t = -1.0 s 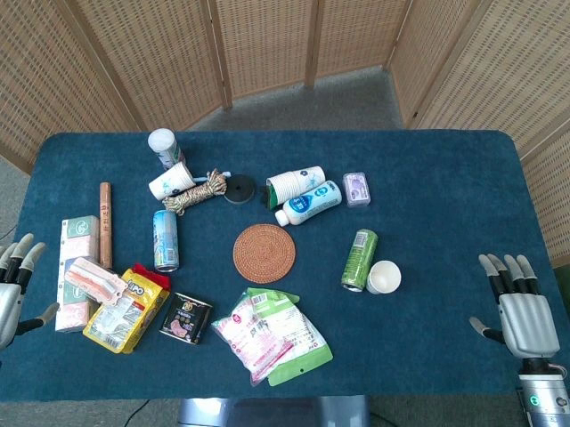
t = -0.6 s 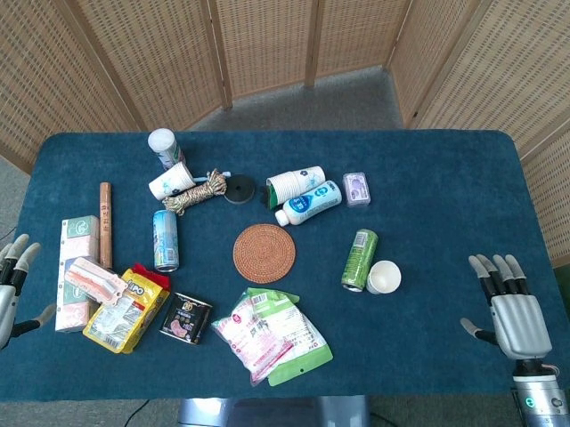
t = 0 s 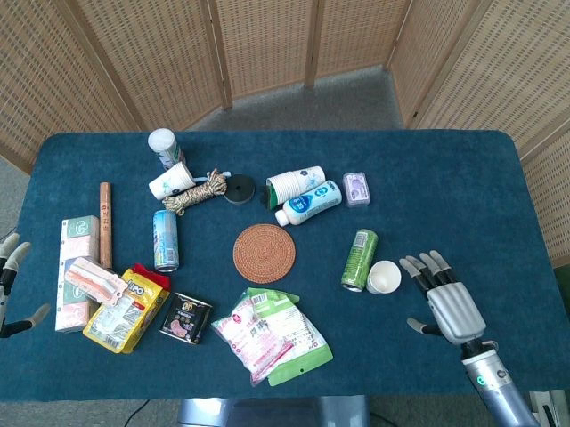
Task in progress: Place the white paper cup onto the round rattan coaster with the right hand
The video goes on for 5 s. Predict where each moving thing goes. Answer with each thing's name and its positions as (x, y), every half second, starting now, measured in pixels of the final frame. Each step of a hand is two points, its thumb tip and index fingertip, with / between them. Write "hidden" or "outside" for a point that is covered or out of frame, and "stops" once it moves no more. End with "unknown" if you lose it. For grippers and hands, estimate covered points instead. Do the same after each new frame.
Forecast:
white paper cup: (383, 278) (383, 278) (383, 278) (381, 280) (358, 278) (303, 275) (252, 275) (229, 261) (244, 250) (250, 246) (251, 246)
left robot hand: (47, 307)/(28, 245) (46, 306)/(28, 245) (48, 307)/(29, 245) (48, 306)/(28, 244) (48, 306)/(29, 245) (46, 307)/(26, 245) (38, 306)/(15, 245) (33, 304)/(8, 243) (33, 303)/(7, 241) stops
right robot hand: (409, 320)/(402, 261) (384, 302)/(375, 246) (379, 295)/(371, 241) (376, 294)/(372, 263) (353, 291)/(348, 261) (302, 290)/(293, 259) (253, 288)/(241, 259) (232, 273)/(219, 246) (244, 262)/(235, 236) (247, 258)/(237, 220) (248, 260)/(234, 212)

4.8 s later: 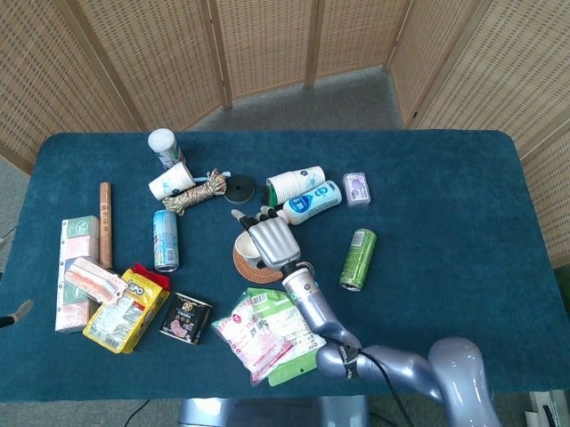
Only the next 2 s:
left robot hand: (31, 302)/(4, 240) (31, 302)/(3, 241) (33, 303)/(6, 242) (40, 306)/(17, 244) (46, 310)/(26, 246)
right robot hand: (247, 259)/(233, 212) (250, 261)/(234, 212) (259, 259)/(240, 207) (305, 248)/(289, 190) (358, 238)/(353, 177)

